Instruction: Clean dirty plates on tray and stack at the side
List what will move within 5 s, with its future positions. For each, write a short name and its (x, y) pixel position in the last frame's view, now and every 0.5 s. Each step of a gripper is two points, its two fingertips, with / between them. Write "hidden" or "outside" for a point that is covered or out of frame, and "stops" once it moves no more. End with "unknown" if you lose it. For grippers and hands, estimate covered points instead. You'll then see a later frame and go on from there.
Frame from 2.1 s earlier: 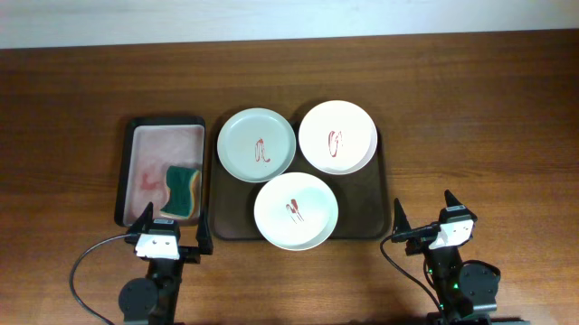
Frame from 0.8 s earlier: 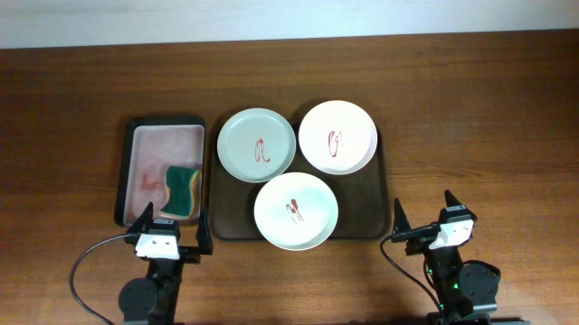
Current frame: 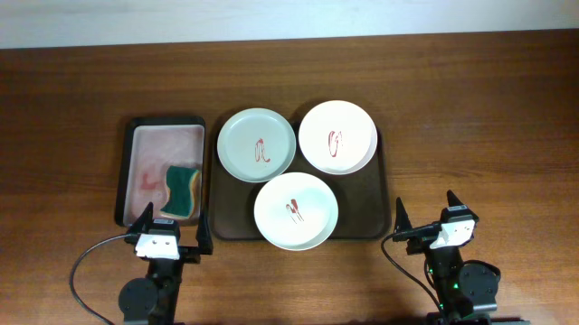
green and yellow sponge: (180, 191) (180, 191) (180, 191) (180, 191) (180, 191) (181, 191) (183, 191) (183, 192) (181, 189) (168, 165) (157, 150)
robot's left gripper: (154, 205)/(203, 208) (157, 215)/(203, 215) (151, 206)/(199, 203) (152, 187)/(200, 183) (155, 184)/(188, 177) (176, 197)/(194, 192) (182, 194)/(187, 192) (181, 196)/(191, 193) (185, 199)/(185, 199) (167, 170)/(167, 170) (152, 157)/(153, 157)
robot's right gripper: (399, 199)/(446, 192) (398, 204)/(443, 198) (398, 197)/(444, 191) (385, 187)/(427, 181) (380, 187)/(421, 182) (380, 187)/(421, 182) (367, 193)/(405, 189) (331, 198)/(358, 193) (330, 211)/(339, 210) (334, 205)/(334, 205) (335, 204)/(335, 204)

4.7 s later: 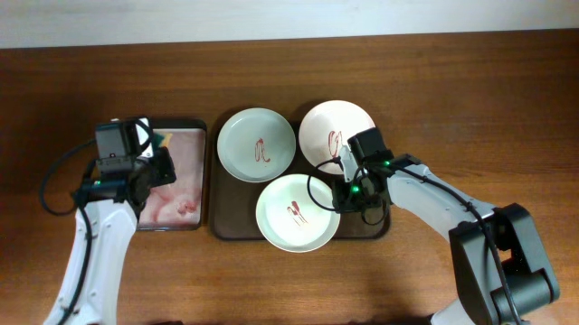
green and yellow sponge: (160, 155) (155, 147) (160, 156) (174, 175) (190, 184) (213, 177) (261, 181) (297, 197) (303, 208) (295, 209) (285, 207)
cream white plate: (298, 213) (298, 213) (298, 213) (298, 213) (298, 213) (298, 213) (298, 213) (298, 213) (295, 212) (286, 209) (275, 207)
robot's left gripper: (158, 162)/(158, 162) (152, 157)/(153, 157) (153, 158)/(153, 158) (174, 179)/(174, 179) (198, 188)/(198, 188) (196, 174)/(196, 174) (262, 183)/(262, 183) (300, 198)/(300, 198) (304, 209)/(305, 209) (278, 204)/(278, 204) (274, 203)/(274, 203)
robot's right gripper: (335, 204)/(335, 204) (335, 204)/(335, 204) (335, 204)/(335, 204) (335, 204)/(335, 204) (335, 204)/(335, 204) (335, 204)/(335, 204) (334, 204)/(336, 204) (335, 204)/(337, 204) (334, 205)/(336, 205) (332, 204)/(335, 203) (312, 202)/(324, 201)

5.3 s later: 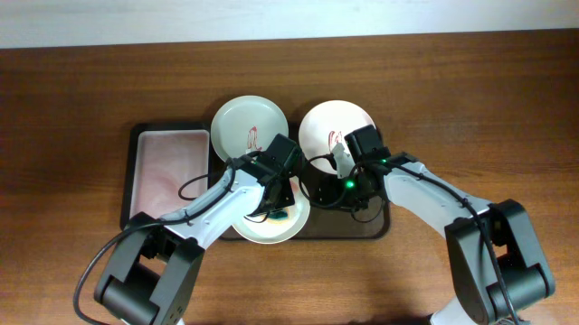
green and yellow sponge: (280, 206) (280, 206) (280, 206) (280, 207) (280, 209) (266, 206) (252, 203) (239, 200) (225, 196) stops
cream white plate: (269, 206) (269, 206) (269, 206) (270, 206) (278, 205) (280, 203) (281, 202) (283, 200) (304, 198) (323, 182) (333, 169)
robot's left gripper: (274, 203)/(274, 203) (274, 203)/(274, 203) (274, 203)/(274, 203) (274, 204)/(274, 204) (273, 207)/(273, 207) (257, 196)/(257, 196) (249, 197)/(249, 197) (237, 193)/(237, 193) (222, 190)/(222, 190) stops
robot's right gripper: (311, 203)/(324, 205) (307, 207)/(318, 210) (304, 208)/(316, 210) (311, 211)/(319, 214) (321, 212)/(321, 213) (322, 205)/(335, 209) (321, 207)/(331, 210) (321, 209)/(322, 209) (346, 194)/(346, 194) (376, 171)/(376, 171) (365, 160)/(365, 160)

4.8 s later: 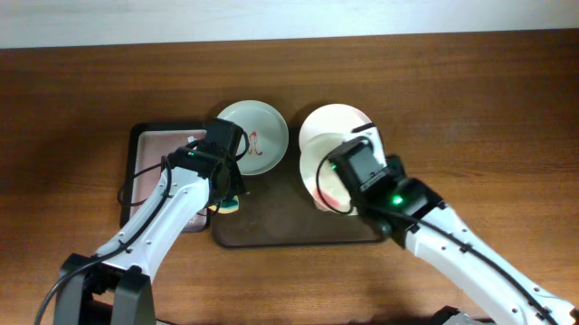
green and yellow sponge: (225, 196) (225, 196) (226, 196) (226, 195) (224, 194) (217, 187) (211, 181) stops
cream white plate: (335, 173) (331, 162) (363, 150) (407, 153) (437, 169) stops
pale blue plate: (250, 137) (250, 137) (250, 137) (250, 137) (250, 137) (250, 137) (250, 137) (250, 137) (250, 137) (261, 167) (270, 187)
robot's left gripper: (222, 190)/(222, 190) (222, 189)/(222, 189) (223, 189)/(223, 189) (223, 189)/(223, 189) (224, 188)/(224, 188) (216, 182)/(216, 182) (207, 179)/(207, 179) stops
robot's right gripper: (377, 165)/(377, 165) (366, 155)/(366, 155) (393, 152)/(393, 152) (476, 176)/(476, 176) (450, 167)/(462, 177) (332, 136)/(354, 132) (278, 158)/(297, 157) (274, 162)/(291, 165) (275, 154)/(288, 158) (289, 182)/(292, 182) (303, 202)/(314, 203)

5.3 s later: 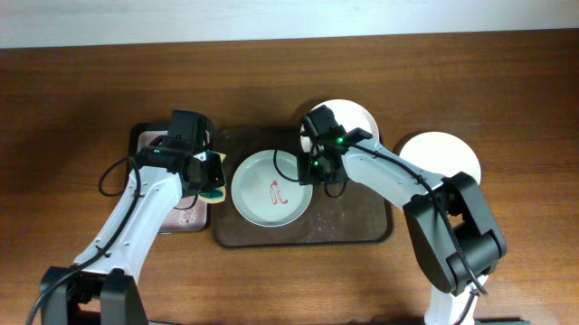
green and yellow sponge: (213, 180) (214, 180) (220, 180) (239, 183) (265, 196) (263, 197) (256, 194) (254, 194) (254, 196) (232, 181) (184, 177)
pale blue plate: (272, 188) (272, 197) (276, 202) (271, 197) (272, 190) (272, 189) (270, 189) (271, 191) (272, 192) stops
robot's left gripper: (210, 179)/(210, 179) (211, 179)/(211, 179) (215, 180)/(215, 180) (241, 184)/(241, 184) (268, 196)/(268, 196) (278, 190)/(278, 190) (260, 193)/(260, 193) (261, 179)/(261, 179) (250, 196)/(250, 196) (228, 180)/(228, 180) (181, 175)/(181, 175)
robot's right gripper: (299, 175)/(315, 174) (315, 202)/(315, 202) (310, 189)/(313, 189) (308, 199)/(308, 199) (311, 190)/(311, 190) (311, 190)/(311, 190) (310, 193)/(310, 193) (311, 195)/(311, 195) (312, 196)/(312, 196) (310, 196)/(315, 196) (310, 198)/(311, 198)

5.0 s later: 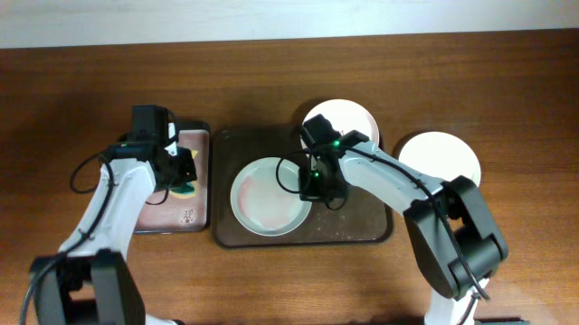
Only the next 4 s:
green and yellow sponge: (184, 177) (179, 188) (178, 190) (180, 188) (181, 188) (180, 188) (179, 194) stops
pale blue plate: (271, 196) (317, 170) (327, 160) (328, 154) (329, 152) (330, 152) (317, 152) (311, 144) (357, 138)
robot's left gripper: (181, 175)/(181, 175) (165, 185)/(197, 179) (165, 168)/(193, 162) (180, 166)/(180, 166) (164, 189)/(198, 182) (181, 192)/(181, 192) (155, 181)/(196, 173) stops
robot's right gripper: (310, 198)/(311, 198) (360, 160)/(360, 160) (361, 152)/(361, 152) (365, 147)/(365, 147) (365, 147)/(365, 147) (365, 147)/(365, 147) (349, 148)/(349, 148) (343, 141)/(343, 141) (383, 143)/(383, 143)

